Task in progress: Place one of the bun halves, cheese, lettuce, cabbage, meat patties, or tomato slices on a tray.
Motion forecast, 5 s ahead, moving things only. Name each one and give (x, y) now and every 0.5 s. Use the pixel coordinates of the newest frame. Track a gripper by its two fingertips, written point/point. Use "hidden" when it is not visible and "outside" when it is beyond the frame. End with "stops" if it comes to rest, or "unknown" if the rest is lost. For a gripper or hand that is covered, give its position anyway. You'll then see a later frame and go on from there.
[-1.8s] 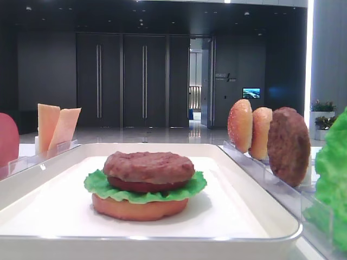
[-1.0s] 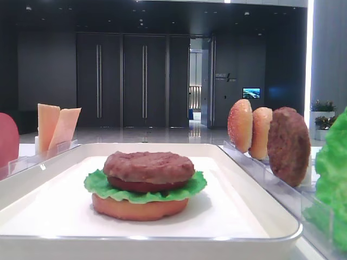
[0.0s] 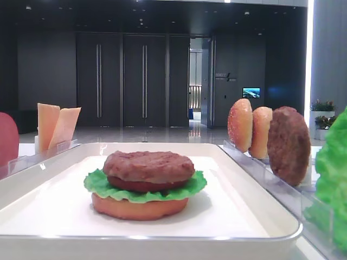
orange cheese slice: (64, 133) (64, 133) (64, 133) (64, 133) (64, 133) (64, 133) (64, 134) (63, 135) (63, 130) (63, 106) (64, 82)
robot's left gripper: outside outside/(19, 49) (5, 59)/(36, 58) (53, 69)/(84, 69) (70, 101)/(101, 102) (64, 106)/(96, 110) (60, 115)/(91, 119) (63, 124)/(87, 128) (72, 126)/(81, 127) (78, 127)/(80, 127) (73, 93)/(75, 93)

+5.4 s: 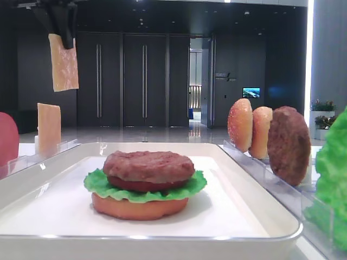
orange cheese slice: (64, 63) (60, 34) (81, 28) (128, 44) (151, 94) (172, 121) (159, 138) (151, 145) (146, 148) (145, 149) (142, 151)
robot's left gripper: (65, 51)/(68, 51) (54, 20)/(56, 20) (69, 8)/(72, 6) (122, 32)/(124, 29) (141, 79)/(143, 76) (164, 102)/(166, 99) (153, 120)/(155, 117) (143, 133)/(145, 131) (139, 138)/(141, 135) (137, 140)/(139, 138) (129, 148)/(131, 146)

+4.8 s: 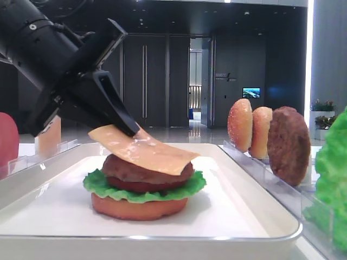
orange cheese slice: (144, 150) (141, 153) (139, 154) stops
robot's left gripper: (135, 142)/(138, 139) (128, 149)/(131, 146) (119, 156)/(141, 133) (116, 141)/(139, 118) (91, 109)/(115, 89) (5, 73)/(43, 52) outside/(6, 51) outside outside stops

